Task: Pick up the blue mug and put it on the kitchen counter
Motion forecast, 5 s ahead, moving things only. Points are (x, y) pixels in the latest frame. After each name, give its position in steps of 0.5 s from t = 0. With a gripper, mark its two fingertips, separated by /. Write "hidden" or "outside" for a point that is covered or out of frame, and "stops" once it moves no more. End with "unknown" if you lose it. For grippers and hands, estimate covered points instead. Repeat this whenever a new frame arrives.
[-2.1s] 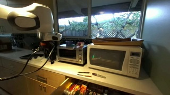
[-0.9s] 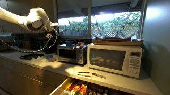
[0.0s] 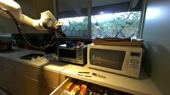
blue mug: (69, 43) (69, 43) (69, 43) (69, 43) (69, 43) (69, 43) (69, 43) (69, 43) (70, 42) (69, 41) (68, 40)
gripper: (67, 39)/(64, 36) (69, 39)/(66, 36) (69, 43)/(67, 41) (69, 43)/(68, 40) (70, 43)/(68, 40) (70, 43)/(69, 41) (71, 44)/(70, 41) (71, 43)/(71, 42) (71, 43)/(71, 43) (70, 43)/(70, 42) (69, 39)/(69, 39)

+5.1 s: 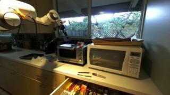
blue mug: (67, 39) (68, 41) (69, 43) (70, 45) (72, 51) (74, 58) (74, 60) (72, 65) (72, 68) stops
gripper: (69, 38)/(69, 38) (66, 39)/(66, 39) (64, 43)/(64, 43) (68, 45)/(68, 45) (70, 53)/(70, 53) (70, 60)/(70, 60) (70, 60)/(70, 60) (69, 66)/(69, 66) (68, 69)/(68, 69) (69, 70)/(70, 70) (68, 67)/(73, 64)

